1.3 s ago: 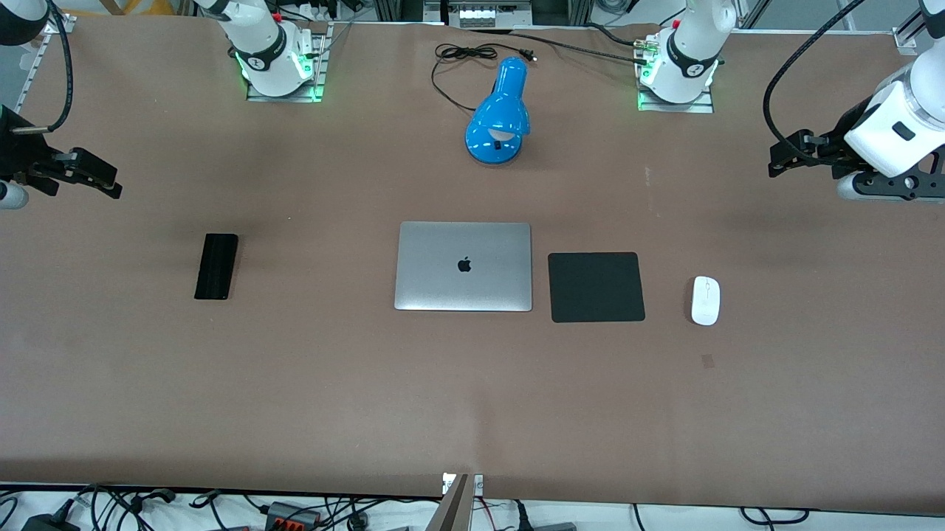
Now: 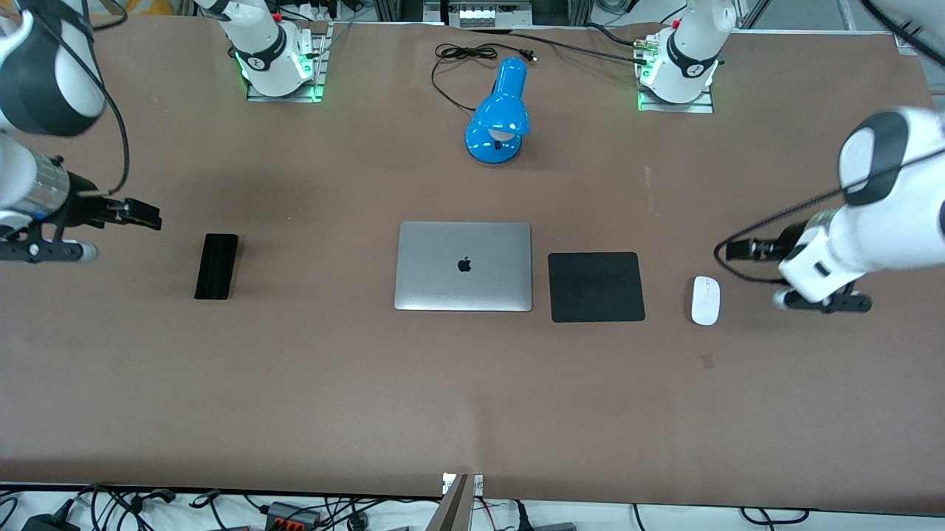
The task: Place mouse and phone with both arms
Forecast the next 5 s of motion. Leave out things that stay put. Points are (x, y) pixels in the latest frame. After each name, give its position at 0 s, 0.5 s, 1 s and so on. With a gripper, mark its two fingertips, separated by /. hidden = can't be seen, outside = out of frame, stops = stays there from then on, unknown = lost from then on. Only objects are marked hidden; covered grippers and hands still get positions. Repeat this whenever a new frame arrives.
black phone: (216, 265) (216, 265) (216, 265) (216, 265) (216, 265) (218, 266) (229, 267) (263, 267) (331, 270) (350, 265) (350, 265)
white computer mouse: (706, 299) (706, 299) (706, 299) (706, 299) (706, 299) (706, 299) (706, 299) (683, 290) (615, 279) (602, 279) (602, 279)
robot's left gripper: (728, 257)/(775, 259) (708, 290)/(751, 292) (698, 299)/(739, 304) (695, 295)/(735, 301) (687, 293)/(725, 300) (689, 295)/(726, 302) (694, 296)/(719, 302) (668, 287)/(693, 292) (602, 274)/(627, 277) (589, 275)/(614, 277) (588, 277)/(621, 279)
robot's right gripper: (106, 224)/(157, 225) (152, 261)/(195, 263) (187, 269)/(225, 271) (193, 269)/(230, 271) (196, 268)/(232, 270) (202, 268)/(231, 271) (208, 268)/(237, 269) (248, 270)/(280, 271) (315, 273)/(346, 272) (333, 270)/(363, 268) (331, 274)/(368, 274)

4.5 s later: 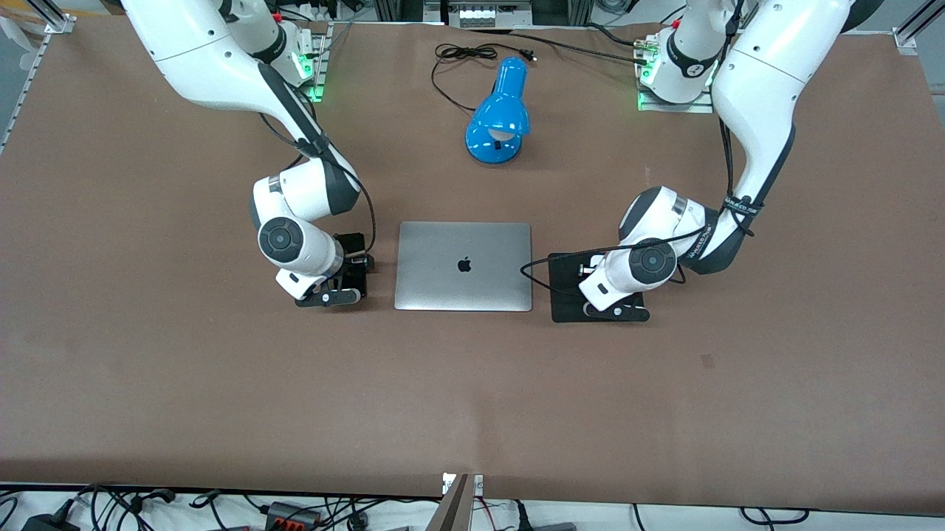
robot's left gripper: (589, 275)/(614, 277) (588, 276)/(620, 279) (652, 292)/(695, 289) (745, 250)/(798, 239) (779, 210)/(838, 202) (780, 193)/(838, 185) (771, 185)/(829, 178) stops
robot's right gripper: (333, 270)/(363, 268) (331, 274)/(368, 273) (289, 269)/(332, 270) (189, 259)/(239, 264) (104, 259)/(159, 260) (45, 254)/(106, 255) (62, 228)/(120, 230) (68, 214)/(125, 215) (65, 214)/(122, 215) (57, 213)/(114, 214) (58, 204)/(115, 205)

